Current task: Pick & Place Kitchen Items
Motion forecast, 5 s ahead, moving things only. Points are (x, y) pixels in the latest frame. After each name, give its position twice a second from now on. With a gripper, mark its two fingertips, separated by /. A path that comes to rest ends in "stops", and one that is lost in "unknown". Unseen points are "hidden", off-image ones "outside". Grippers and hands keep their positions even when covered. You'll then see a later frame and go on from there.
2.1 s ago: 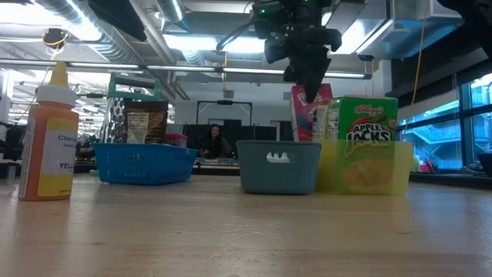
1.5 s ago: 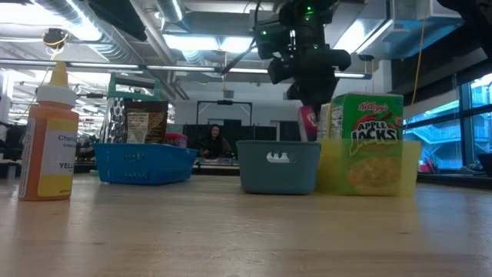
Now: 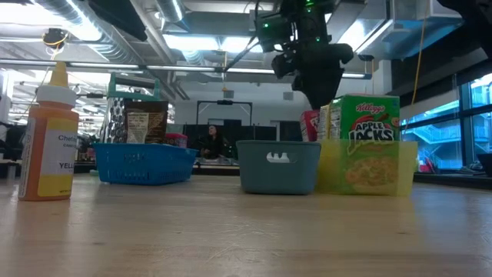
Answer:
green Apple Jacks cereal box: (364, 144) (364, 144) (364, 144) (364, 144) (362, 144) (356, 145) stops
translucent yellow bin: (361, 167) (361, 167) (361, 167) (361, 167) (357, 167) (352, 167) stops
robot's left gripper: (144, 39)/(143, 32) (144, 39)/(143, 32) (145, 39)/(143, 33) (145, 39)/(143, 33) (145, 39)/(143, 33) (145, 39)/(144, 33) (145, 39)/(144, 33) (145, 39)/(144, 33) (145, 38)/(144, 32) (164, 24)/(158, 17) (169, 22)/(145, 7)
robot's right gripper: (327, 114)/(318, 118) (319, 95)/(312, 100) (314, 95)/(313, 96) (330, 110)/(330, 110) (336, 118)/(336, 118) (322, 105)/(322, 105) (308, 65)/(308, 65) (329, 3)/(328, 5) outside outside outside

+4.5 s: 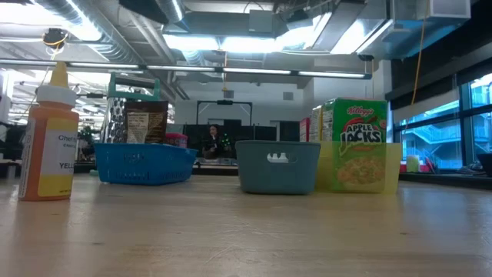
robot's left gripper: (164, 24)/(158, 17) (169, 22)/(145, 7) (145, 5)/outside (152, 7)/outside (161, 16)/outside (165, 11)/outside outside outside outside stops

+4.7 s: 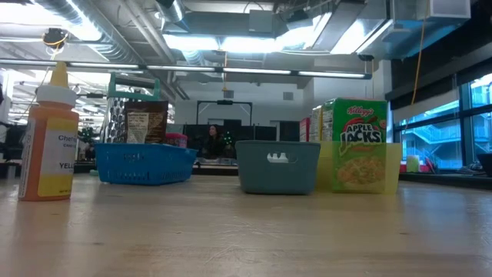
red food coloring bottle: hidden (446, 32) (309, 54) (305, 73) (301, 92) (292, 116) (291, 132) (292, 139) (292, 146) (291, 150) (290, 150)
robot's left gripper: outside outside (182, 34)/(163, 16) (154, 30)/(129, 3) (142, 11)/outside (147, 12)/outside (150, 12)/outside (149, 13)/outside (149, 13)/outside (147, 25)/(127, 6) (148, 26)/(127, 7)
robot's right gripper: outside (464, 28)/(458, 53) (307, 50)/(309, 61) (295, 70)/(296, 78) (299, 92)/(296, 99) (294, 119)/(291, 123) (292, 137)/(289, 140) (290, 140)/(288, 143) (296, 142)/(294, 145) (293, 156)/(291, 157) (290, 156)/(288, 157)

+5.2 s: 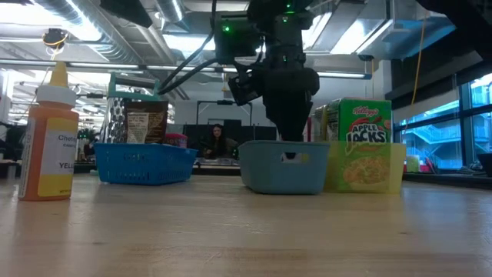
robot's left gripper: (148, 26)/(127, 7) (148, 26)/(127, 7) (148, 26)/(127, 7) (148, 26)/(127, 7) (148, 26)/(127, 7) (149, 23)/(128, 4) (86, 20)/outside (39, 9)/outside outside outside (47, 104)/outside
robot's right gripper: (290, 156)/(288, 157) (288, 156)/(286, 157) (286, 157)/(284, 156) (287, 157)/(284, 157) (290, 153)/(287, 153) (266, 95)/(263, 104) (242, 27)/(238, 49) outside outside outside outside

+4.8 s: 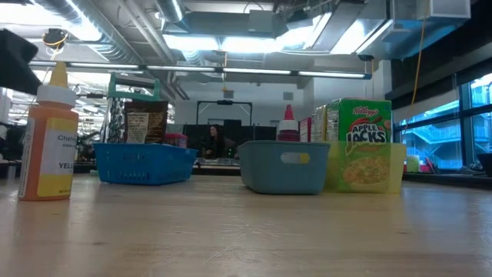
yellow food coloring bottle: (50, 140) (50, 140) (57, 140) (65, 140) (64, 69) (87, 9) hidden hidden hidden hidden hidden
robot's left gripper: (35, 92)/outside (68, 119)/(34, 115) (84, 129)/(60, 130) (91, 127)/(76, 125) (84, 92)/(60, 83) outside outside outside outside outside outside

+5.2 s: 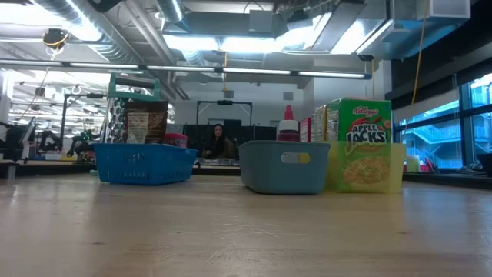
green Apple Jacks cereal box: (360, 145) (360, 145) (360, 145) (360, 145) (360, 145) (360, 145) (360, 145) (360, 145) (360, 145) (365, 145) (370, 145)
yellow food coloring bottle: hidden hidden hidden (121, 12) (284, 74) (322, 102) (321, 74) (315, 92) (306, 103) (309, 104) (317, 104)
robot's left gripper: outside outside outside outside outside (125, 10)/outside (155, 60)/(124, 29) (162, 80)/(137, 59) (159, 84)/(133, 67) (156, 88)/(129, 71) (156, 87)/(130, 71)
robot's right gripper: outside outside outside outside (273, 12)/(268, 30) (313, 73)/(307, 76) (310, 47)/(304, 55) (291, 41)/(289, 45) (292, 84)/(290, 84) (298, 86)/(295, 86) (298, 72)/(295, 73)

